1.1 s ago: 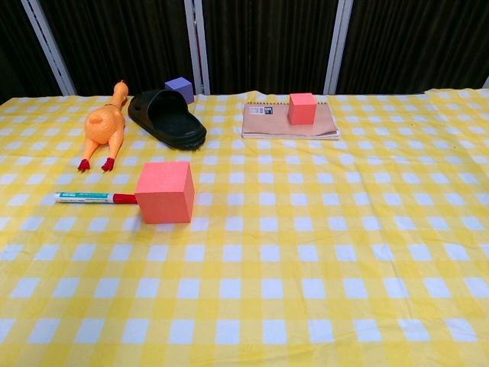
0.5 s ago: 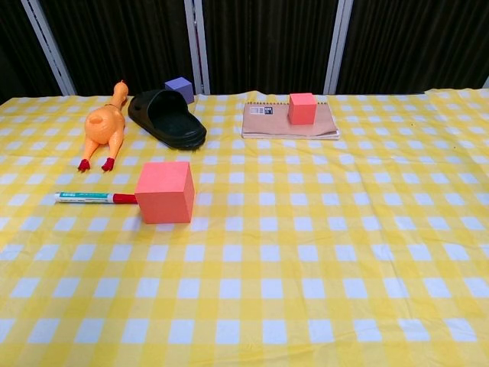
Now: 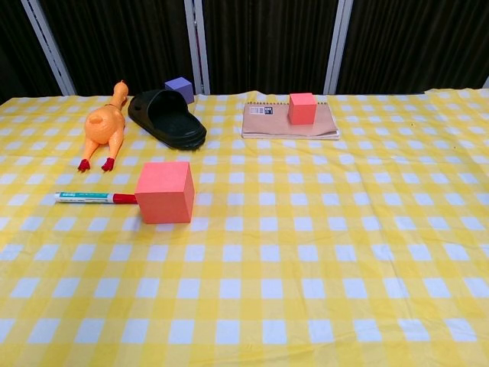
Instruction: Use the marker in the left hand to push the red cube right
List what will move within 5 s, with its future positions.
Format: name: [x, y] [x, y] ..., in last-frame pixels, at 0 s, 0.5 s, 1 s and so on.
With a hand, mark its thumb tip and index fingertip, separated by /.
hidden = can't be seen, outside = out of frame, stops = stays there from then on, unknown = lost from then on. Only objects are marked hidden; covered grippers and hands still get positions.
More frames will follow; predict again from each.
marker with red cap: [99, 198] [99, 198] [99, 198] [99, 198] [99, 198] [93, 191] [91, 196] [128, 196] [166, 196] [180, 197] [191, 196]
large red cube: [165, 192] [165, 192] [165, 192] [165, 192] [165, 192] [165, 192] [165, 192] [189, 191] [230, 192] [246, 193] [258, 194]
left robot hand: outside outside [52, 188]/[57, 168] [74, 199]/[78, 183] [83, 202]/[86, 192] [78, 197]/[80, 187] [75, 203]/[77, 193] [112, 203]/[113, 193] [150, 202]/[151, 192] [164, 202]/[164, 193] [175, 202]/[176, 192]

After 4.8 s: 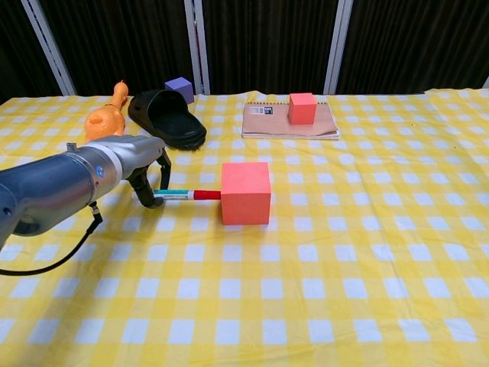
marker with red cap: [179, 195] [210, 197] [240, 196] [241, 194] [256, 197] [273, 199] [280, 197] [245, 181] [134, 176] [76, 181] [76, 201]
large red cube: [246, 193] [278, 195] [311, 196] [316, 196] [328, 196] [343, 197] [356, 198] stops
left robot hand: [163, 201]/[164, 191] [194, 203]/[195, 193] [222, 203]/[224, 191] [223, 200]/[225, 189] [236, 203]/[240, 192] [252, 206]/[257, 194] [259, 205]/[263, 193] [228, 188]/[230, 177] [116, 183]/[117, 172] [58, 188]/[60, 177] [40, 198]/[54, 169]

